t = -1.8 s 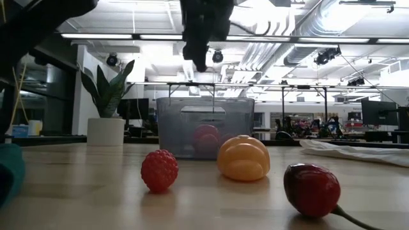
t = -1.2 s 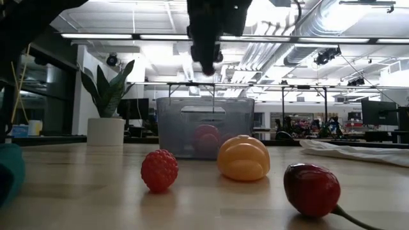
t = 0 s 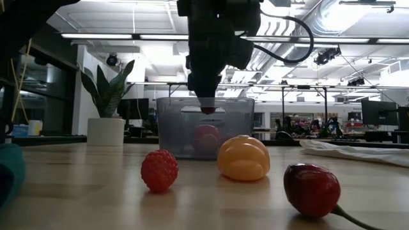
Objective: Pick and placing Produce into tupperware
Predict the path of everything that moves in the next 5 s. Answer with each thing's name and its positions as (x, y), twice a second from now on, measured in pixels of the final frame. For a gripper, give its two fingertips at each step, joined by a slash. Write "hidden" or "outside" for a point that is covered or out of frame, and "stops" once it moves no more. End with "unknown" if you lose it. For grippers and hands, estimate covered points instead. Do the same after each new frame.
robot's left gripper: (208, 112)/(208, 109) (200, 109)/(200, 104) (205, 91)/(206, 86) (201, 54)/(201, 50) (187, 26)/(188, 24) (165, 10)/(165, 8) (143, 42)/(144, 40) (150, 50)/(150, 47) (149, 50)/(150, 47) (148, 48)/(149, 45) (146, 48)/(147, 45)
robot's right gripper: outside outside outside (291, 17)/(292, 22) (273, 65)/(276, 71) (250, 79)/(254, 85) (227, 84)/(232, 89) (226, 108)/(233, 111) (227, 132)/(235, 134) (219, 132)/(230, 136) (219, 140)/(230, 143)

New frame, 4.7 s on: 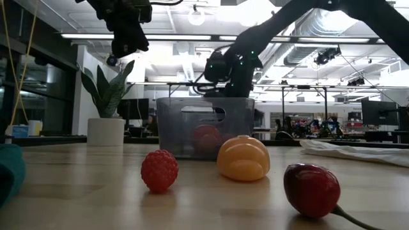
small pinkish-red fruit: hidden hidden hidden hidden hidden hidden (213, 79) (211, 80) (219, 107) (224, 117) (228, 142)
robot's left gripper: (147, 49)/(147, 46) (146, 48)/(147, 45) (145, 49)/(145, 46) (145, 49)/(145, 46) (145, 49)/(145, 46) (143, 47)/(143, 44) (134, 38)/(134, 34) (129, 16)/(128, 12) (123, 9)/(122, 6) stops
robot's right gripper: (221, 137)/(232, 141) (218, 139)/(229, 143) (218, 147)/(229, 150) (222, 148)/(229, 149) (215, 133)/(221, 135) (210, 90)/(214, 93) (214, 83)/(215, 86) (212, 78)/(212, 82) (223, 111)/(222, 114) (226, 122)/(225, 125) (228, 121)/(226, 126)

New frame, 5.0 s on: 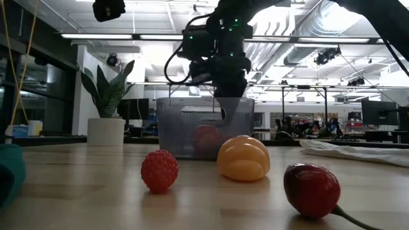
robot's left gripper: (123, 11)/(123, 7) (124, 14)/(124, 11) (129, 17)/(129, 14) stops
robot's right gripper: (228, 121)/(226, 126) (221, 90)/(222, 93) (228, 98)/(234, 101) (232, 100)/(239, 102) (236, 101)/(242, 101) (235, 101)/(241, 101) (230, 99)/(237, 102) (230, 114)/(241, 119) (231, 115)/(243, 120) (228, 114)/(239, 119) (230, 124)/(244, 128)

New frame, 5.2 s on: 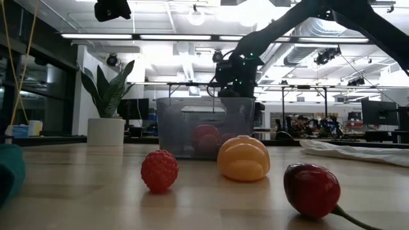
green bell pepper: hidden hidden hidden hidden hidden hidden hidden hidden hidden (217, 83) (211, 77)
robot's right gripper: (231, 128)/(244, 132) (232, 138)/(246, 141) (232, 140)/(244, 143) (232, 140)/(244, 143) (234, 141)/(246, 142) (237, 141)/(249, 143) (238, 142)/(248, 143) (240, 142)/(250, 143) (232, 123)/(242, 125) (212, 86)/(220, 92) (207, 73)/(213, 83)

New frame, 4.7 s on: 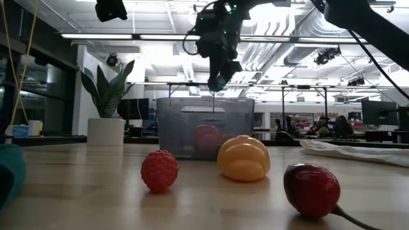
green bell pepper: (217, 83) (206, 73) (198, 64) (191, 56) (195, 61) (214, 89) (204, 108) (194, 126) (185, 141) stops
robot's left gripper: (125, 18)/(125, 15) (114, 22)/(114, 19) (113, 22)/(113, 19) (102, 24)/(101, 22) (101, 25)/(100, 22) (101, 25)/(100, 22) (101, 25)/(100, 22) (101, 25)/(100, 22) (98, 25)/(97, 22) (98, 25)/(97, 22) (88, 26)/(86, 23)
robot's right gripper: (212, 80)/(219, 88) (205, 68)/(210, 79) (198, 57)/(202, 70) (186, 47)/(196, 64) (194, 49)/(205, 65) (211, 84)/(221, 94) (200, 87)/(213, 99) (216, 72)/(226, 84) (216, 55)/(227, 65) (217, 43)/(230, 55) outside/(236, 31)

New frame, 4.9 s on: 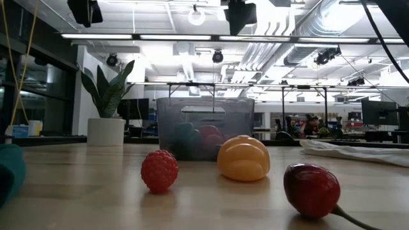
robot's left gripper: (87, 26)/(86, 23) (88, 26)/(86, 23) (87, 26)/(87, 23) (87, 26)/(87, 23) (87, 26)/(87, 23) (87, 26)/(87, 23) (88, 26)/(87, 23) (88, 26)/(86, 23) (88, 26)/(86, 23) (81, 2)/outside (81, 1)/outside
robot's right gripper: (227, 1)/(235, 33) outside/(239, 11) outside outside outside/(389, 12) (290, 13)/(313, 49) (260, 26)/(291, 57) (274, 72)/(312, 92) (245, 34)/(296, 74) (280, 56)/(346, 99) (270, 123)/(333, 142)

